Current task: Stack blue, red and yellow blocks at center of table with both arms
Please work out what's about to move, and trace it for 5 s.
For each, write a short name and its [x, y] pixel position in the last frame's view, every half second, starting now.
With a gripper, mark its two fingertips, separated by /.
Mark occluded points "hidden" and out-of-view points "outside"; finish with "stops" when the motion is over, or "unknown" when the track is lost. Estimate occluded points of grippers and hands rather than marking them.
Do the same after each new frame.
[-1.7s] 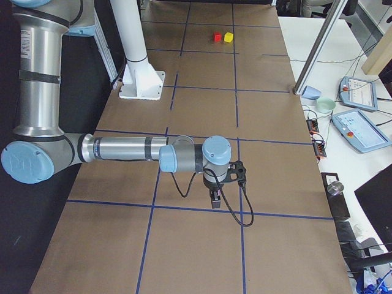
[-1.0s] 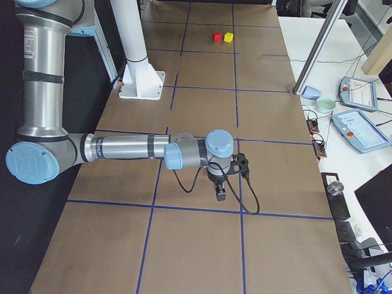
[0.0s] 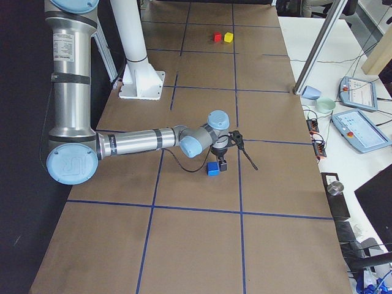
blue block: [213, 169] [213, 169] [214, 160] [217, 133] [220, 105] [218, 89] [216, 83] [216, 85] hidden hidden hidden
robot's left gripper: outside/[206, 1] outside/[206, 1] outside/[206, 1] outside/[206, 0] outside/[207, 0] outside/[207, 0] outside/[207, 0] outside/[207, 0] outside/[207, 0] outside outside
robot's right gripper: [217, 155]/[222, 170] [212, 162]/[217, 177] [210, 165]/[214, 178] [219, 146]/[221, 155] [222, 105]/[222, 112] [219, 82]/[218, 87] [216, 81]/[215, 86] [218, 79]/[216, 87] [232, 77]/[231, 87] [250, 105]/[254, 118] [240, 153]/[248, 170]

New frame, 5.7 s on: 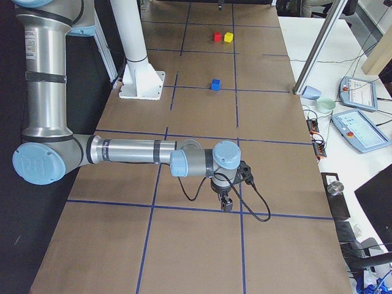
red block: [217, 37] [217, 37] [217, 37] [217, 37] [217, 37] [216, 42] [214, 50] [213, 58] [213, 65] [214, 72] [215, 77]
robot's left gripper: [222, 6]/[220, 12] [218, 19]/[221, 25] [217, 28]/[221, 33] [216, 32]/[219, 37] [215, 34]/[217, 39] [216, 36]/[217, 39] [214, 42]/[214, 45] [212, 57]/[212, 61] [217, 71]/[217, 76] [215, 75]/[214, 80] [215, 76]/[214, 81]

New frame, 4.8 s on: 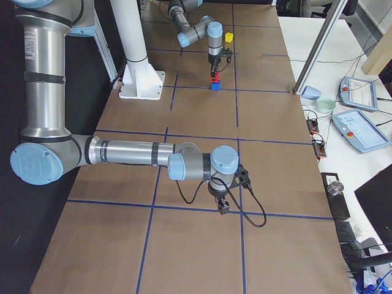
robot's left gripper: [215, 76]/[214, 81] [215, 76]/[214, 81] [215, 76]/[214, 81] [217, 77]/[215, 82] [217, 78]/[216, 83] [218, 75]/[216, 83] [228, 63]/[226, 71] [237, 37]/[234, 43] [236, 23]/[231, 28] [236, 25]/[231, 30] [235, 28]/[231, 33]
robot's right gripper: [212, 190]/[220, 209] [212, 190]/[220, 210] [212, 190]/[220, 210] [212, 190]/[220, 210] [212, 190]/[220, 210] [212, 190]/[220, 210] [212, 190]/[220, 210] [210, 193]/[217, 213] [208, 196]/[213, 218] stops

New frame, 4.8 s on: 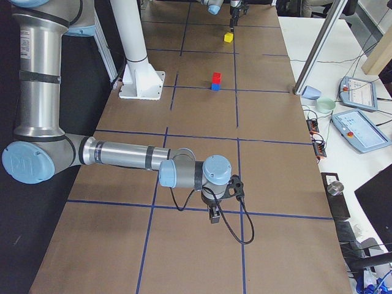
yellow block: [228, 37] [228, 37] [228, 38] [229, 38] [233, 38] [230, 47] [224, 60] [221, 69] stops
robot's left gripper: [235, 27]/[232, 32] [233, 30]/[229, 36] [230, 34]/[226, 39] [228, 39]/[225, 42] [232, 38]/[230, 42] [231, 45]/[230, 49] [223, 61]/[222, 65] [220, 70]/[219, 75] stops

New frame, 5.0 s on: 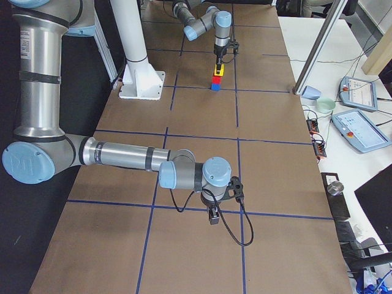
robot's left gripper: [218, 70]/[218, 75] [218, 69]/[217, 74] [217, 70]/[216, 75] [216, 71]/[215, 76] [217, 66]/[216, 74] [220, 50]/[219, 58] [232, 20]/[227, 26] outside/[223, 3] outside/[215, 2] outside/[213, 3] outside/[212, 3]

